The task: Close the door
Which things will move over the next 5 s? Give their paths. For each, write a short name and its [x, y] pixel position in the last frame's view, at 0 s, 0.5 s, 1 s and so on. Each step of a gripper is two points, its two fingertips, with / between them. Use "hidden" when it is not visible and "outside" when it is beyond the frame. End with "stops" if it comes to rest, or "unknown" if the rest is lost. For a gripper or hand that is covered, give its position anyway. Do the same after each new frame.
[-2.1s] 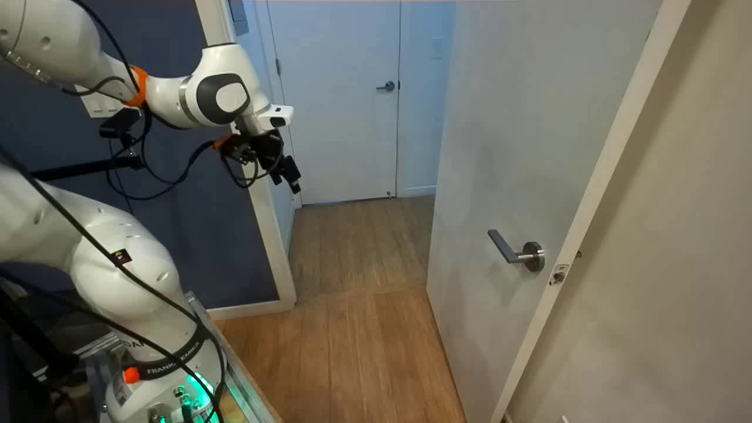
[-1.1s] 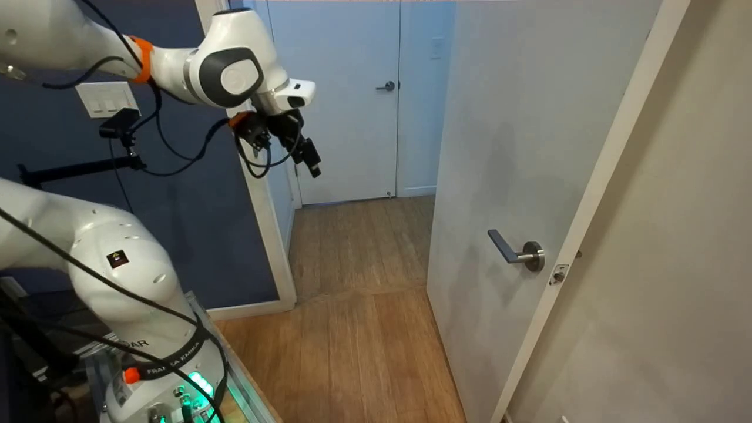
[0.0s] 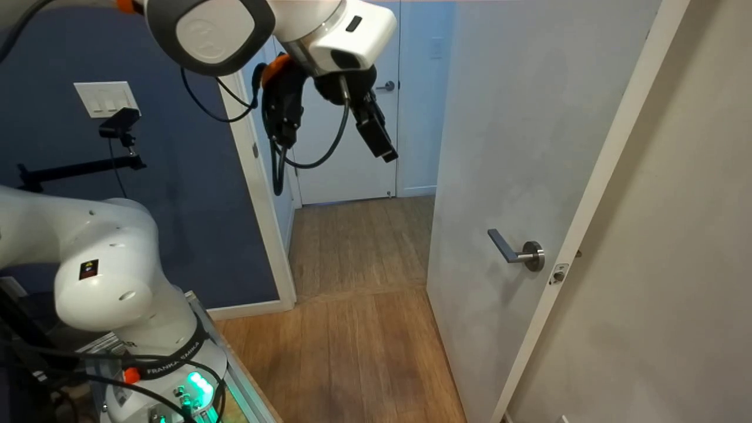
white door with silver lever handle: [529, 163] [529, 163] [529, 163] [529, 163] [529, 163] [529, 163] [529, 163] [529, 163] [525, 164] [514, 165] [504, 166]
gripper: [393, 161]/[380, 127] [426, 152]/[418, 112] [536, 134]/[539, 76] [613, 130]/[625, 64] [629, 120]/[640, 51] [664, 99]/[670, 27] [676, 93]/[686, 19] [670, 91]/[684, 21] [648, 100]/[664, 32] [594, 109]/[607, 46] [569, 111]/[579, 49]

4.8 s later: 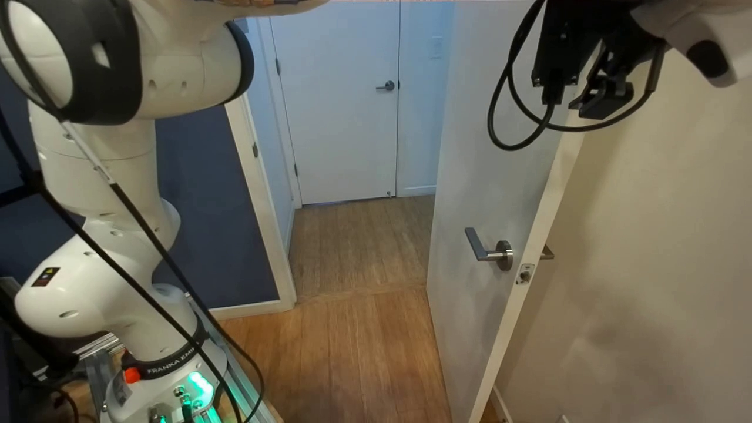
white door with silver lever handle: [506, 166] [500, 167] [496, 168] [493, 168] [494, 168] [495, 168] [495, 168] [492, 168] [479, 170] [464, 171] [446, 173]
gripper: [574, 110]/[585, 48] [557, 119]/[564, 59] [540, 144]/[541, 81] [588, 102]/[599, 23] [593, 78]/[604, 1] [597, 77]/[607, 1] [604, 77]/[615, 1] [609, 79]/[621, 3] [590, 86]/[601, 15] [549, 99]/[558, 31] [488, 112]/[492, 50]

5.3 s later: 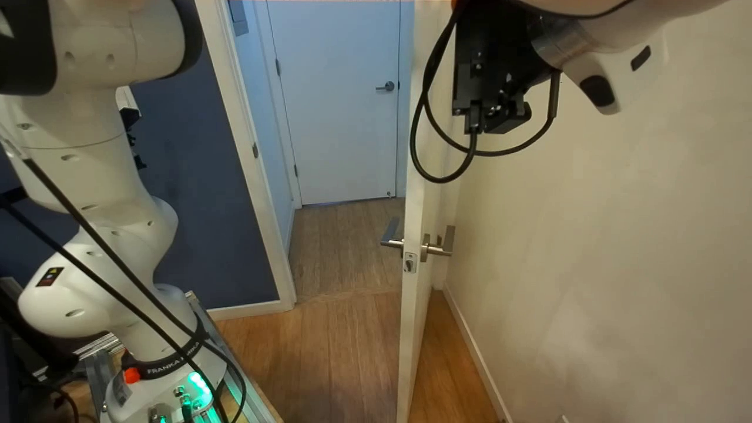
white door with silver lever handle: [427, 173] [407, 173] [389, 172] [377, 168] [365, 165] [357, 162] [353, 159] [349, 156] [347, 153] stops
gripper: [474, 122]/[477, 61] [445, 141]/[443, 79] [404, 123]/[385, 62] [411, 93]/[386, 53] [385, 100]/[371, 77] [378, 102]/[365, 81] stops

